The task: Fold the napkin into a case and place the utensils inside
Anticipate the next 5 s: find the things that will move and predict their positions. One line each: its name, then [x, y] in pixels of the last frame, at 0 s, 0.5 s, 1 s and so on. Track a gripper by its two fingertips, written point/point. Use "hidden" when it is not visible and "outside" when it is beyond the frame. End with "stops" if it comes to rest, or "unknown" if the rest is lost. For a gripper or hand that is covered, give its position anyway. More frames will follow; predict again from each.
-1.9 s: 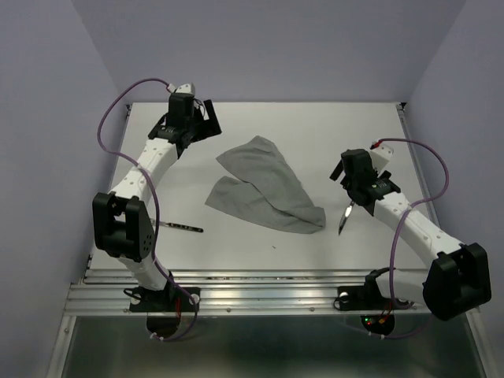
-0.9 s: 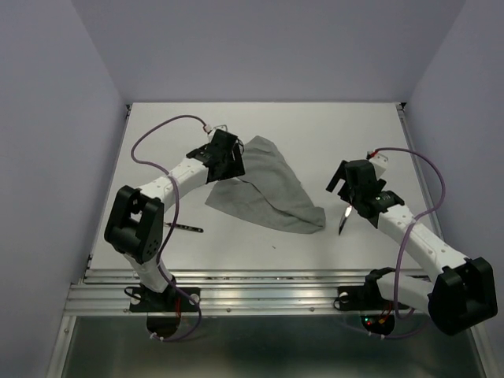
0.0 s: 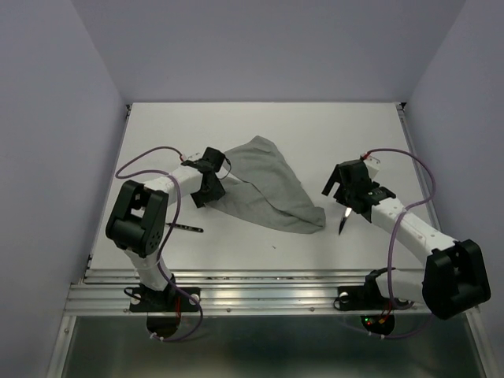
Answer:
grey cloth napkin: [265, 189] [265, 189] [265, 186] [264, 184] [259, 136] [263, 113] [269, 158] stops
black-handled knife: [351, 207] [351, 207] [351, 207] [351, 207] [351, 207] [351, 207] [351, 207] [351, 207] [351, 207] [361, 197] [375, 190]
robot's left gripper: [205, 204]/[217, 198] [213, 195]/[213, 195] [213, 184]/[213, 184] [212, 180]/[212, 180] [196, 100]/[196, 100] [179, 68]/[179, 68] [202, 191]/[202, 191] [203, 182]/[203, 182] stops
robot's right gripper: [329, 189]/[353, 200] [321, 189]/[344, 197] [302, 208]/[319, 209] [310, 218]/[310, 218] [312, 129]/[312, 129] [342, 97]/[342, 97] [328, 195]/[341, 201] [344, 199]/[348, 201] [349, 198]/[359, 203] [361, 189]/[362, 189] [374, 178]/[384, 177]

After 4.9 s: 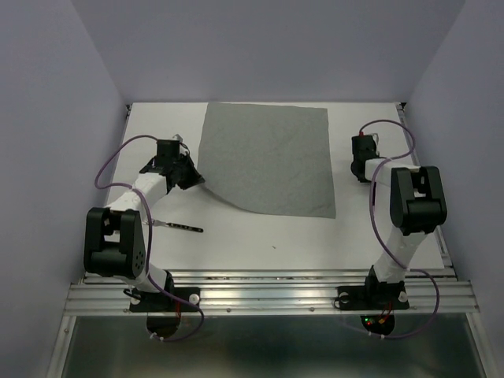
robot's left gripper: [203, 180]/[203, 180] [201, 178]/[201, 178] [200, 179]/[200, 179] [182, 205]/[198, 195] [187, 212]/[198, 204] [195, 204]/[195, 204] [195, 203]/[195, 203] [195, 202]/[195, 202] [190, 205]/[203, 196] [191, 209]/[200, 203] [195, 204]/[195, 204]
robot's right gripper: [374, 179]/[380, 178] [360, 162]/[377, 165] [324, 198]/[341, 205] [323, 195]/[342, 205] [323, 194]/[342, 204] [323, 197]/[343, 206] [327, 209]/[338, 215] [329, 210]/[329, 210] [324, 209]/[331, 212] [324, 209]/[331, 213] [323, 208]/[336, 214]

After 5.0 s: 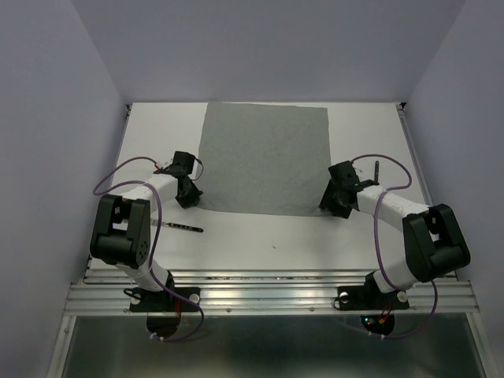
robot's left gripper: [195, 204]/[195, 204] [195, 203]/[195, 203] [194, 203]/[194, 203] [189, 207]/[199, 199] [197, 201]/[197, 201] [192, 202]/[202, 195] [192, 207]/[205, 198] [195, 204]/[200, 201] stops

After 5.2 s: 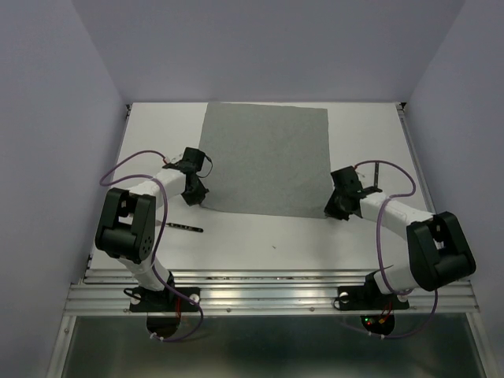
grey cloth napkin: [266, 161] [267, 130] [280, 114] [283, 134] [283, 156] [283, 177] [280, 175] [278, 175] [278, 183] [278, 187] [278, 189]
robot's left gripper: [199, 201]/[199, 201] [200, 120]/[200, 120] [173, 72]/[173, 72] [161, 92]/[161, 92] [206, 120]/[206, 120] [222, 134]/[222, 134] [217, 110]/[217, 110] [219, 115]/[219, 115] [218, 151]/[218, 151] [218, 183]/[218, 183] [214, 179]/[214, 179]
robot's right gripper: [328, 213]/[328, 213] [343, 123]/[343, 123] [407, 75]/[407, 75] [439, 95]/[439, 95] [375, 116]/[375, 116] [351, 122]/[351, 122] [345, 113]/[345, 113] [345, 121]/[345, 121] [344, 152]/[344, 152] [345, 185]/[345, 185] [351, 185]/[351, 185]

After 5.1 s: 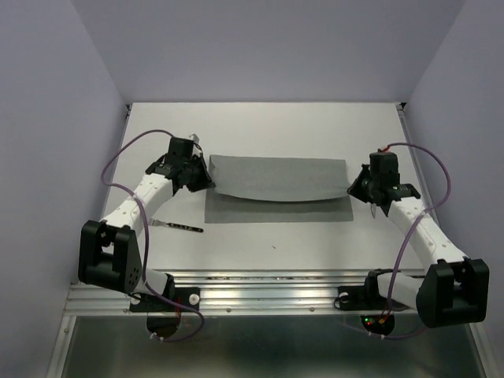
robot's left gripper: [214, 185]/[214, 185] [215, 196]/[215, 196] [215, 186]/[215, 186] [220, 202]/[220, 202] [220, 206]/[220, 206] [219, 207]/[221, 206] [204, 201]/[223, 192] [208, 195]/[220, 190] [204, 213]/[221, 207] [215, 213]/[220, 211] [215, 212]/[223, 210]
robot's right gripper: [350, 191]/[350, 191] [348, 202]/[348, 202] [353, 198]/[353, 198] [354, 204]/[354, 204] [353, 209]/[353, 209] [351, 209]/[353, 209] [347, 203]/[360, 210] [349, 198]/[352, 200] [344, 206]/[347, 208] [346, 208]/[350, 210] [344, 189]/[349, 191]

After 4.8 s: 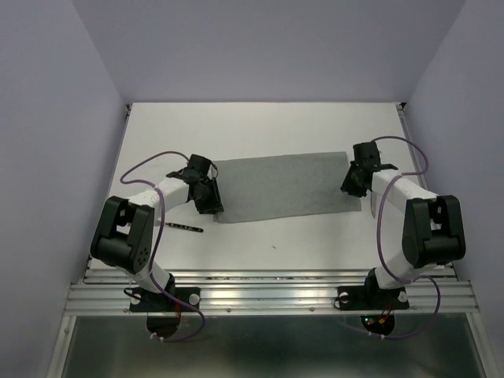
robot's left gripper: [216, 212]/[223, 209] [217, 213]/[222, 211] [217, 217]/[222, 215] [217, 219]/[223, 217] [218, 220]/[223, 219] [218, 220]/[223, 219] [220, 219]/[220, 219] [219, 206]/[219, 206] [212, 205]/[212, 205] [210, 213]/[210, 213] [210, 213]/[210, 213]
robot's right gripper: [345, 190]/[350, 192] [345, 191]/[350, 193] [345, 196]/[350, 198] [345, 196]/[350, 198] [345, 197]/[350, 199] [345, 197]/[350, 199] [345, 197]/[350, 199] [350, 196]/[357, 199] [357, 202]/[363, 205] [354, 207]/[360, 211] [352, 213]/[355, 215]

